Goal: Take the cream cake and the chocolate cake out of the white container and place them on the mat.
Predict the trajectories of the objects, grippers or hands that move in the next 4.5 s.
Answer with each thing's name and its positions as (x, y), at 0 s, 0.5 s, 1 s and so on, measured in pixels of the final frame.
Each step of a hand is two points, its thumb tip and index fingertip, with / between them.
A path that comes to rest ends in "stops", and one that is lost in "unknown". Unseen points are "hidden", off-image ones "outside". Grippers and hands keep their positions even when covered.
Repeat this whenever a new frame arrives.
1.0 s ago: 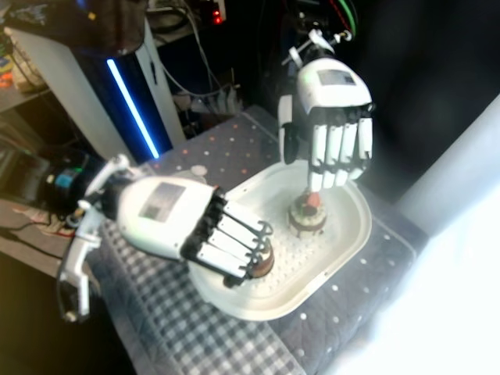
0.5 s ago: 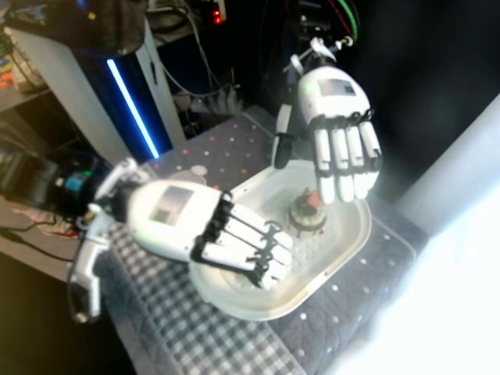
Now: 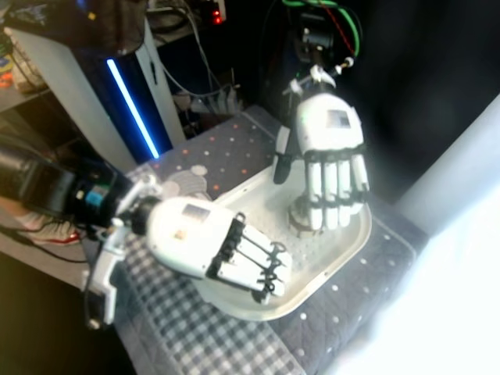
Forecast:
cream cake with red topping: (307, 214) (307, 214) (306, 214) (306, 211) (306, 205) (300, 187) (288, 165) (262, 159) (236, 152) (215, 147)
brown chocolate cake: hidden hidden hidden hidden hidden hidden (229, 204) (204, 193) (179, 182) (159, 173)
left robot hand: (261, 299)/(278, 291) (258, 298)/(275, 290) (256, 297)/(271, 289) (256, 287)/(271, 280) (257, 272)/(273, 264) (232, 251)/(254, 241) (193, 230)/(223, 217) (176, 218)/(200, 207) (158, 206)/(177, 197) (144, 196)/(159, 189)
right robot hand: (278, 182)/(316, 228) (285, 194)/(316, 231) (292, 205)/(317, 234) (294, 207)/(318, 229) (293, 201)/(320, 218) (286, 184)/(314, 193) (273, 163)/(299, 165) (248, 155)/(269, 160) (223, 147)/(238, 156) (203, 141)/(213, 152)

